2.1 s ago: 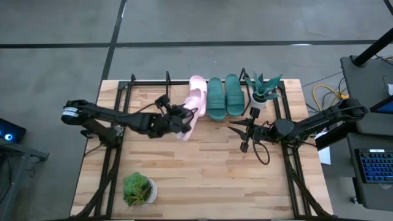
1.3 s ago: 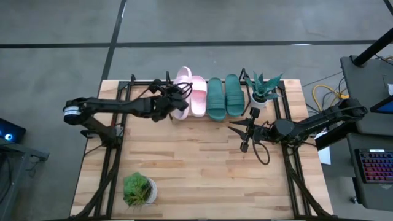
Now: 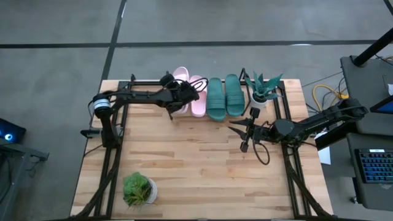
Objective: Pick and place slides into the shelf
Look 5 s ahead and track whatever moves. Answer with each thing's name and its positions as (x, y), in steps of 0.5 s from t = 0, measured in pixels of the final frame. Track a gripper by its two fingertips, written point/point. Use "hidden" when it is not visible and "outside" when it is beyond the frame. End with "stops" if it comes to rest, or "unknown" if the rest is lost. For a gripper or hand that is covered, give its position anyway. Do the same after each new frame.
pink slide sandal: (181, 91) (179, 91) (180, 93) (180, 95) (180, 95) (179, 96) (179, 98) (181, 99) (183, 100) stops
robot's left gripper: (176, 81)/(176, 81) (175, 81)/(175, 81) (177, 84)/(177, 84) (177, 85)/(177, 85) (175, 87)/(175, 87) (174, 88)/(174, 88) (177, 88)/(177, 88) (180, 91)/(182, 96) (186, 93)/(190, 101) (208, 113)/(207, 120) (184, 119)/(184, 119)

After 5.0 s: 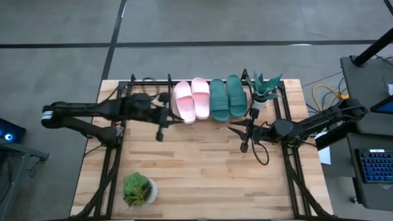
robot's left gripper: (184, 119)/(184, 119) (160, 122)/(160, 122) (155, 126)/(155, 126) stops
robot's right gripper: (228, 127)/(229, 123) (228, 127)/(229, 123) (228, 127)/(229, 124) (235, 129)/(235, 127) (241, 126)/(241, 126) (247, 119)/(247, 119) (249, 123)/(249, 123) stops

